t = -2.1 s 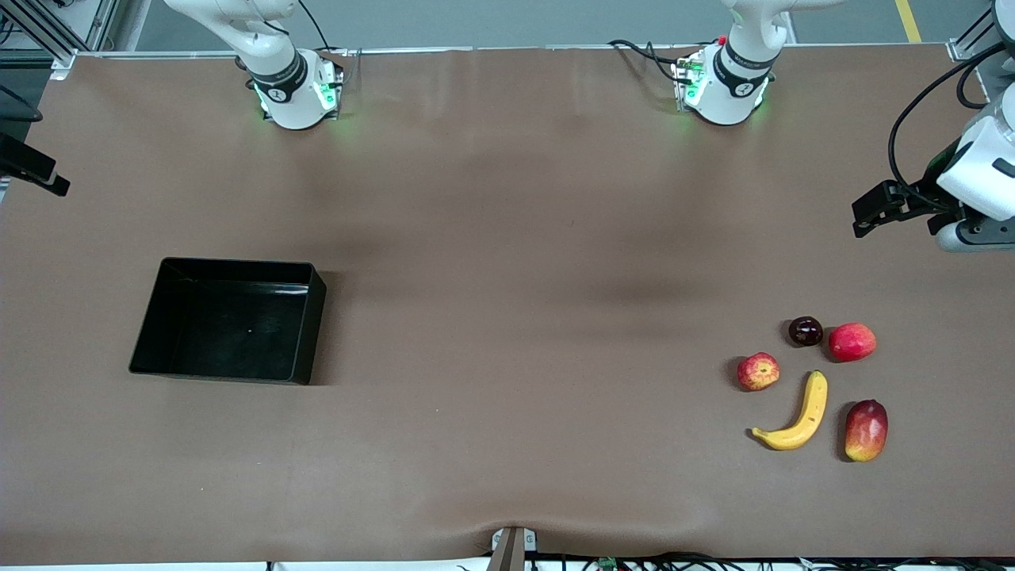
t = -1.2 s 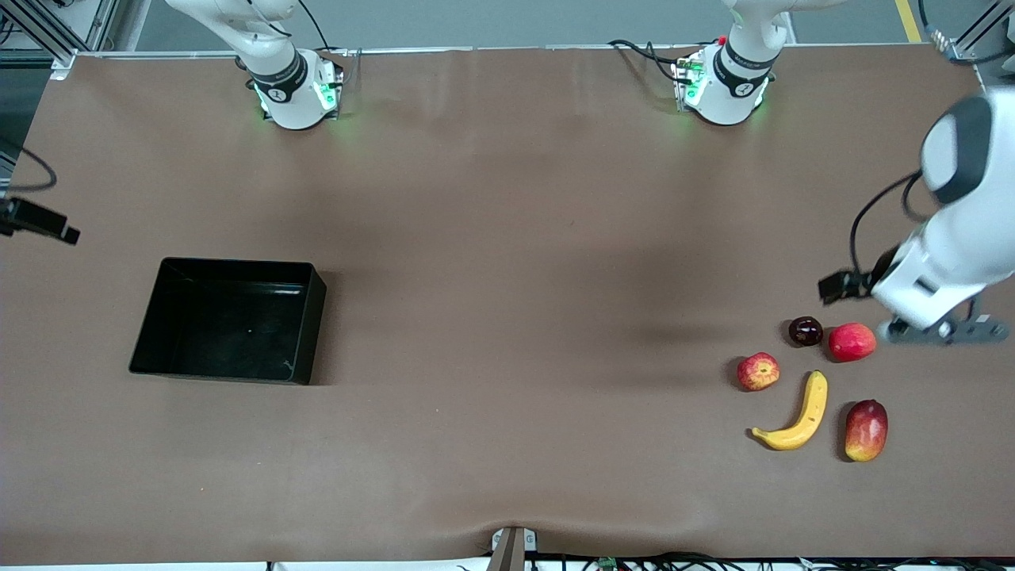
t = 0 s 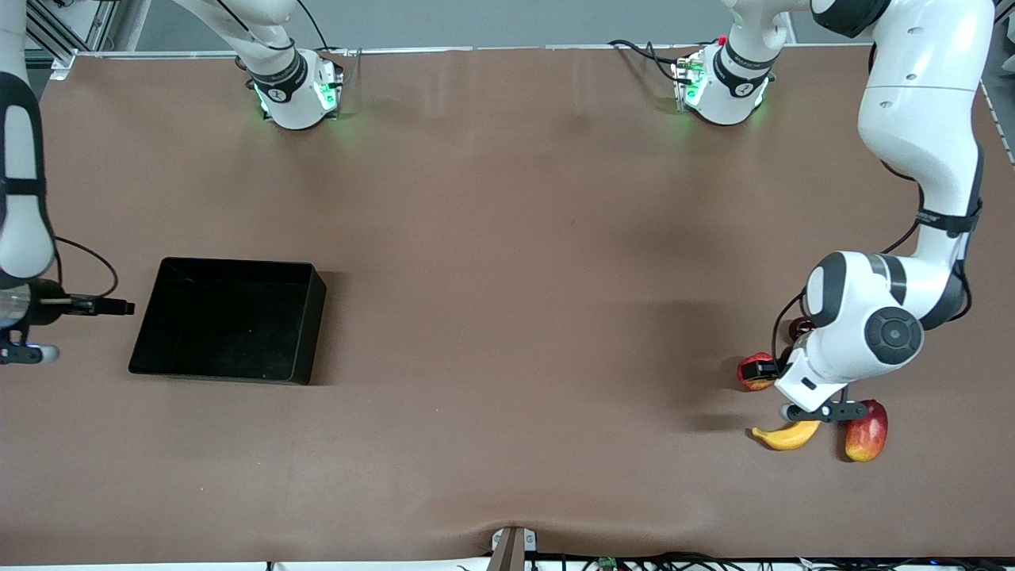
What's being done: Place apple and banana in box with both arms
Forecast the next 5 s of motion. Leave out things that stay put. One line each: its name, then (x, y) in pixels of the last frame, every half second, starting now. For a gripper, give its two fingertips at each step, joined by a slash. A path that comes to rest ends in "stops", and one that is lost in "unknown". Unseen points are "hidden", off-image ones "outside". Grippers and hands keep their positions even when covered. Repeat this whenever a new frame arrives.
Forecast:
black box: (228, 320) (228, 320) (226, 319) (285, 319) (343, 320) (426, 327) (510, 330) (537, 332) stops
red-yellow apple: (758, 371) (758, 371) (752, 374) (759, 370) (766, 366) (768, 363) (768, 362) (770, 357) (768, 351) (734, 344) (652, 324)
robot's left gripper: (749, 377)/(794, 374) (741, 372)/(783, 370) (738, 375)/(769, 373) (760, 374)/(794, 372) (757, 363)/(793, 361) (755, 362)/(790, 360) (754, 361)/(790, 358) (757, 356)/(794, 353) (758, 350)/(796, 348) (727, 345)/(764, 342) (622, 316)/(657, 311)
robot's right gripper: (86, 305)/(129, 308) (130, 307)/(150, 307) (154, 305)/(156, 305) (168, 301)/(170, 301) (250, 312)/(252, 312) (343, 313)/(346, 313) (436, 312)/(439, 312) (459, 320)/(472, 321) (381, 339)/(425, 343) (239, 336)/(285, 349) (92, 296)/(147, 306)

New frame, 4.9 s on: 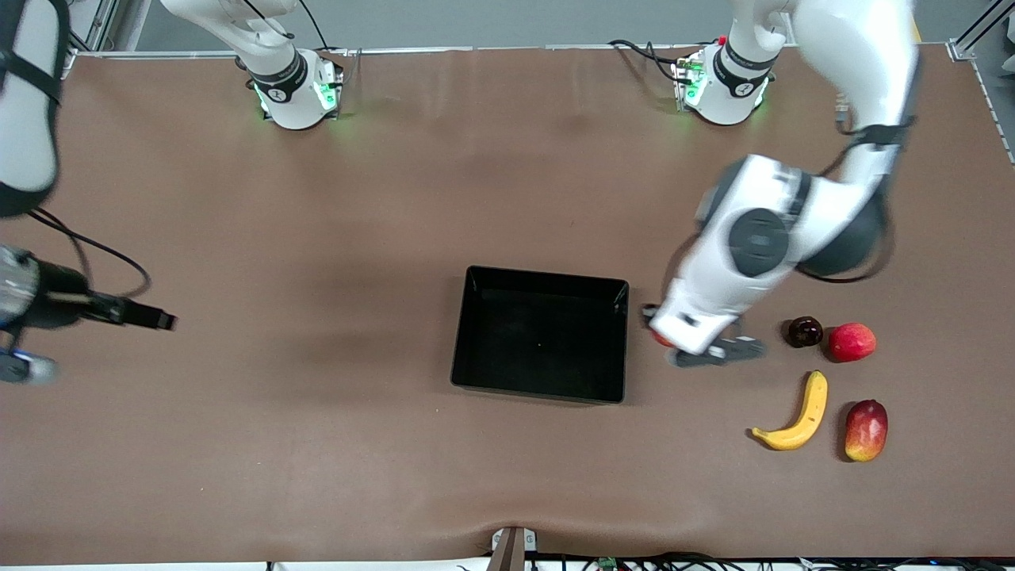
red-yellow apple: (669, 327) (593, 312) hidden hidden (563, 316) stops
yellow banana: (801, 417) (801, 417) (801, 417) (801, 417) (801, 417) (801, 417) (801, 417) (800, 416) (798, 415) (787, 409) (769, 406)
robot's left gripper: (651, 325)/(687, 320) (569, 309)/(601, 307) (550, 317)/(580, 316) (545, 319)/(583, 318) (612, 346)/(662, 343) (728, 363)/(781, 366) (769, 382)/(820, 396) (792, 399)/(839, 424) (784, 407)/(822, 429) (789, 419)/(805, 428) (768, 412)/(786, 421)
robot's right gripper: (115, 310)/(166, 320) (32, 237)/(95, 237) outside/(63, 185) (32, 192)/(92, 202) (33, 184)/(94, 193) (20, 189)/(87, 197) (5, 191)/(72, 201) stops

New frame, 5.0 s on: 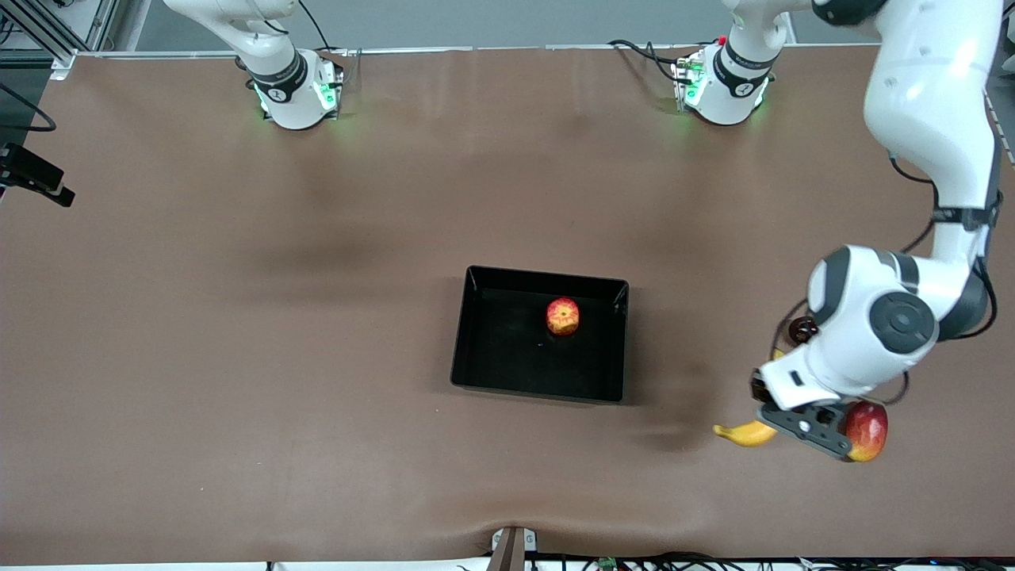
yellow banana: (768, 406) (662, 364) (559, 328) (526, 325) (519, 329) stops
robot's left gripper: (764, 409)/(782, 418) (655, 366)/(674, 368) (554, 327)/(572, 326) (520, 325)/(537, 324) (514, 325)/(531, 323) (515, 334)/(531, 333) (512, 333)/(533, 332) (502, 339)/(547, 337) (574, 351)/(626, 340) (705, 345)/(764, 327) (802, 293)/(871, 277)

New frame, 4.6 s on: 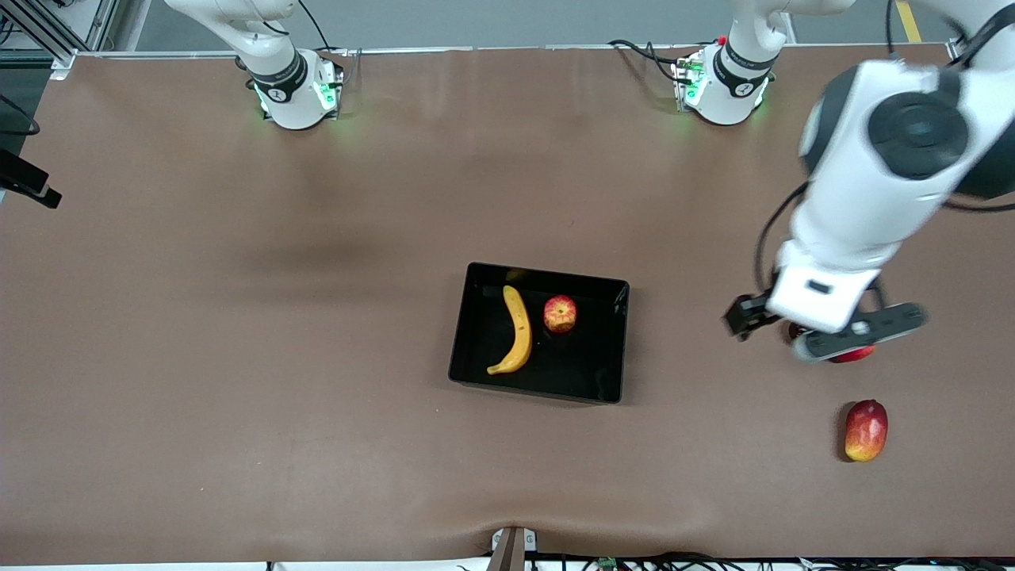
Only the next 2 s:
robot's left gripper: (737, 337)/(797, 318) (807, 282)/(876, 268) (859, 237)/(926, 232) (846, 193)/(916, 192) (852, 192)/(923, 191)

